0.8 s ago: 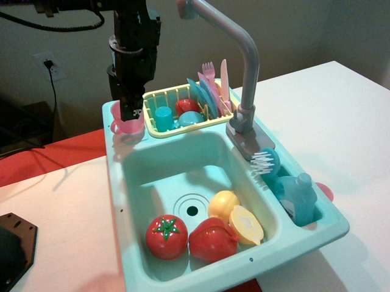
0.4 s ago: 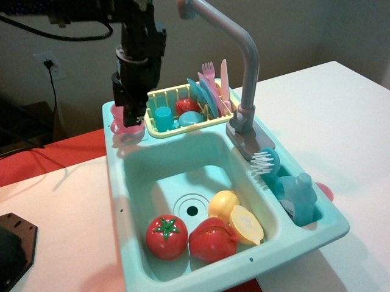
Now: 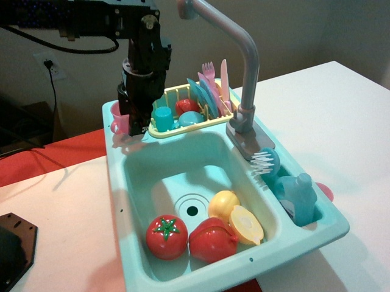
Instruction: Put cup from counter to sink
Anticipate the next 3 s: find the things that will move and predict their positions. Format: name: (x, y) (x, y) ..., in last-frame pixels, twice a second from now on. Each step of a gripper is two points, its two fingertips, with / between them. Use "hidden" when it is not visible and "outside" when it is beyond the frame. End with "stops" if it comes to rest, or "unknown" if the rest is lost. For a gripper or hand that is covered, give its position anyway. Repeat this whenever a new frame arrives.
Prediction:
pink cup: (127, 118) (129, 119) (137, 125) (144, 131) (152, 137) (167, 156) (175, 165)
black gripper: (138, 134)/(131, 120) (139, 139)/(135, 126) (147, 146)/(143, 135) (155, 153)/(151, 143) (163, 161)/(159, 151) (176, 179)/(173, 170) (183, 181)/(179, 173)

